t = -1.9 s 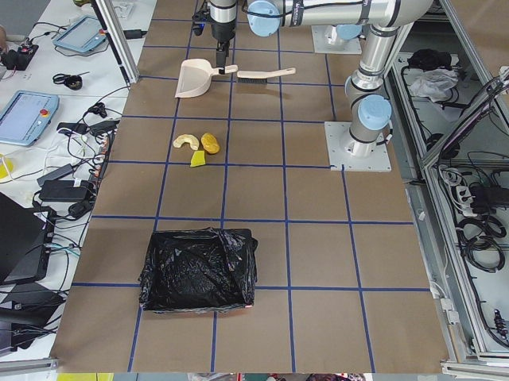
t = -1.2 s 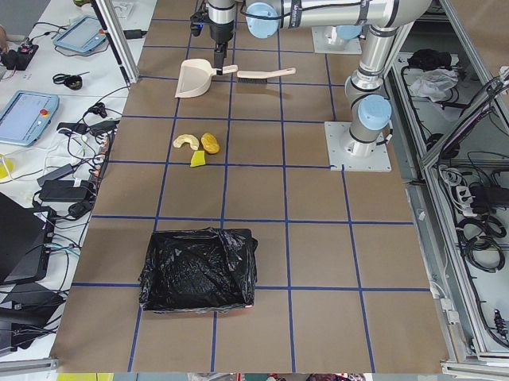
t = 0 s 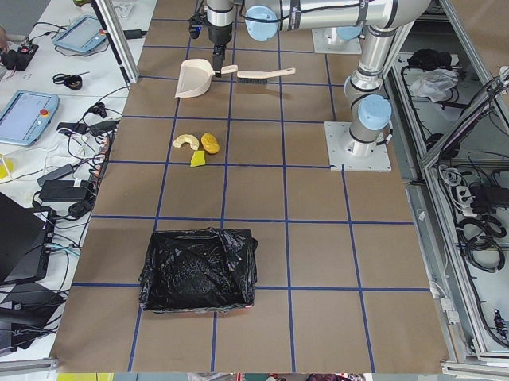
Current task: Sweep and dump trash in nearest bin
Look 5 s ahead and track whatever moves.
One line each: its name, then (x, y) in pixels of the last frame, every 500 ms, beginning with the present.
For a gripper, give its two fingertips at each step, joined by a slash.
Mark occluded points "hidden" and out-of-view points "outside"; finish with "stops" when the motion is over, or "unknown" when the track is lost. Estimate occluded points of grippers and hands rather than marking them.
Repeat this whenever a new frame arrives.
robot's left gripper: (218, 77)/(222, 61) (221, 79)/(222, 63) (212, 86)/(212, 70) (202, 85)/(205, 70) (194, 80)/(198, 65) (190, 75)/(194, 61) (200, 68)/(204, 55) (214, 73)/(217, 60) (219, 78)/(221, 66) (222, 76)/(224, 66) (226, 74)/(227, 69)
robot's right gripper: outside outside outside (245, 2)/outside (261, 28)/(263, 16) (270, 52)/(273, 40) (277, 66)/(278, 54) (278, 75)/(278, 64) (281, 80)/(282, 69) (282, 79)/(282, 72) (282, 78)/(282, 74)

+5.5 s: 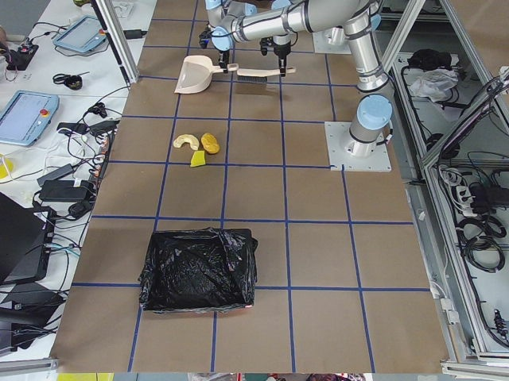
beige dustpan: (199, 74) (193, 75) (187, 76) (184, 89) (183, 106) (184, 124) (190, 147) (197, 170) (196, 181) (194, 190) (193, 191)
beige hand brush with dark bristles: (262, 75) (262, 73) (262, 71) (261, 67) (260, 62) (255, 58) (244, 60) (233, 62) (230, 70) (228, 79) (225, 94)
robot's left gripper: (226, 73)/(227, 69) (222, 72)/(223, 68) (214, 79)/(217, 75) (209, 92)/(214, 89) (203, 108)/(210, 105) (202, 135)/(210, 132) (205, 162)/(214, 159) (198, 193)/(208, 192) (186, 211)/(195, 211) (185, 216)/(194, 217) (184, 216)/(193, 216)
robot's right gripper: (282, 76)/(282, 73) (282, 75)/(282, 71) (282, 74)/(282, 70) (284, 71)/(284, 67) (284, 70)/(284, 67) (280, 64)/(280, 61) (270, 60)/(271, 57) (252, 69)/(254, 65) (243, 77)/(246, 74) (241, 95)/(245, 92) (241, 114)/(245, 112)

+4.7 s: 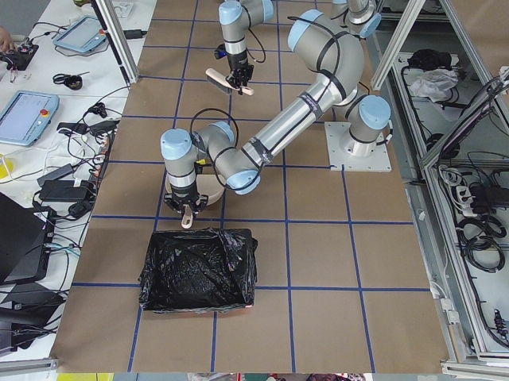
beige dustpan: (193, 193) (194, 190) (194, 187) (194, 186) (194, 186) (194, 186) (195, 186) (192, 185) (189, 185) stops
beige hand brush with dark bristles: (227, 83) (224, 101) (222, 120) (219, 136) (217, 148) (217, 146) (217, 143) (207, 135) (197, 127) (200, 139) (204, 147)
oval orange bread roll: hidden hidden hidden hidden (208, 161) (206, 168) (205, 176) (202, 177) (200, 178) stops
robot's left gripper: (184, 218)/(193, 218) (185, 215)/(194, 215) (187, 210)/(196, 210) (187, 209)/(196, 209) (187, 209)/(196, 209) (188, 209)/(197, 209) (188, 209)/(197, 209) (186, 210)/(194, 210) (182, 210)/(191, 210) stops
robot's right gripper: (241, 104)/(245, 101) (241, 121)/(245, 118) (239, 136)/(243, 133) (237, 145)/(241, 142) (242, 150)/(244, 147) (246, 152)/(245, 150) (242, 144)/(242, 142) (224, 134)/(228, 132) (212, 137)/(216, 135) (219, 144)/(221, 142) (230, 149)/(230, 147)

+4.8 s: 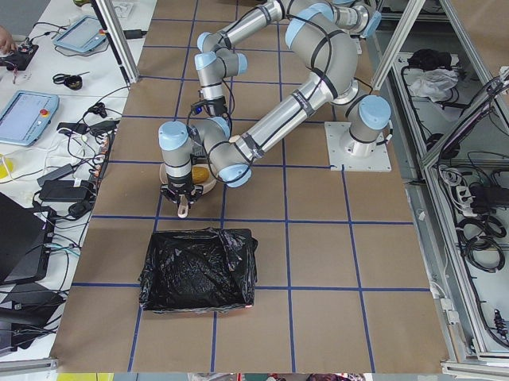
beige dustpan: (188, 182) (188, 182) (187, 181) (187, 179) (186, 179) (187, 178) (187, 176) (188, 174) (185, 178) (180, 191) (176, 212)
beige hand brush with dark bristles: (203, 147) (205, 147) (205, 144) (203, 137) (205, 147) (211, 140) (218, 114) (226, 89) (236, 70) (245, 60) (249, 52)
oval orange bread roll: (198, 175) (198, 174) (198, 173) (197, 171) (201, 173) (204, 174) (206, 172) (208, 170) (206, 173) (203, 185) (202, 205)
robot's left gripper: (180, 207)/(189, 207) (181, 207)/(190, 207) (181, 205)/(190, 205) (181, 204)/(190, 204) (181, 204)/(190, 204) (180, 202)/(189, 202) (180, 197)/(189, 198) (185, 200)/(194, 200) (180, 209)/(190, 209) (175, 224)/(187, 223) (170, 249)/(183, 248)
robot's right gripper: (227, 148)/(227, 146) (230, 147)/(230, 146) (224, 142)/(226, 140) (220, 137)/(222, 135) (226, 149)/(227, 148) (231, 150)/(231, 149) (221, 125)/(222, 123) (238, 92)/(240, 89) (257, 74)/(258, 71) (265, 62)/(265, 59) (271, 53)/(271, 50)

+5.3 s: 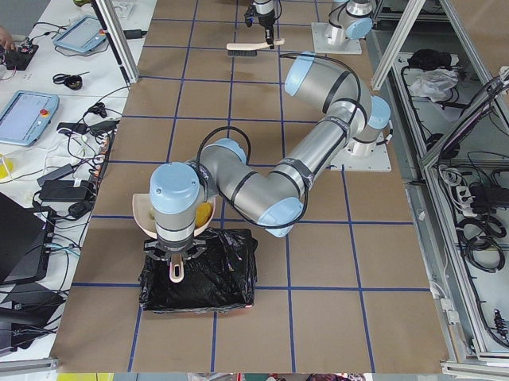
beige dustpan: (174, 222) (173, 252) (172, 276) (172, 288) (170, 296) (164, 276) (154, 252) (141, 222) (127, 193) (117, 159) (115, 133)
beige hand brush with dark bristles: (251, 48) (254, 43) (256, 44) (257, 55) (258, 65) (260, 72) (262, 75) stops
curved croissant piece: (165, 212) hidden hidden hidden hidden hidden (187, 267) stops
oval orange bread roll: (202, 214) (202, 243) (204, 259) (211, 254) (217, 250) stops
robot's left gripper: (170, 263)/(183, 262) (163, 294)/(177, 294) (159, 317)/(174, 318) (160, 329)/(175, 331) (156, 318)/(172, 321) (159, 303)/(174, 306) (150, 274)/(165, 277) (145, 251)/(159, 253) (140, 227)/(153, 228) (141, 191)/(152, 190) (147, 160)/(155, 157)
robot's right gripper: (272, 49)/(272, 46) (271, 42)/(271, 39) (275, 41)/(275, 37) (280, 53)/(280, 50) (278, 72)/(277, 68) (282, 75)/(281, 72) (283, 76)/(282, 72) (278, 75)/(277, 63) (260, 50)/(260, 37) (252, 13)/(253, 1) outside

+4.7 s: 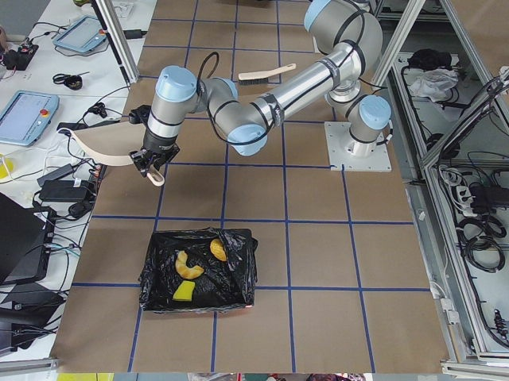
beige dustpan: (113, 146) (117, 124) (121, 103) (139, 89) (158, 74) (169, 68) (176, 68) (183, 68) (187, 69) (189, 73) (191, 74)
robot's left gripper: (143, 178)/(153, 175) (149, 148)/(157, 144) (157, 120)/(163, 116) (172, 94)/(177, 90) (186, 79)/(189, 75) (204, 72)/(207, 67) (212, 70)/(215, 65) (212, 69)/(214, 65) (215, 70)/(216, 65) stops

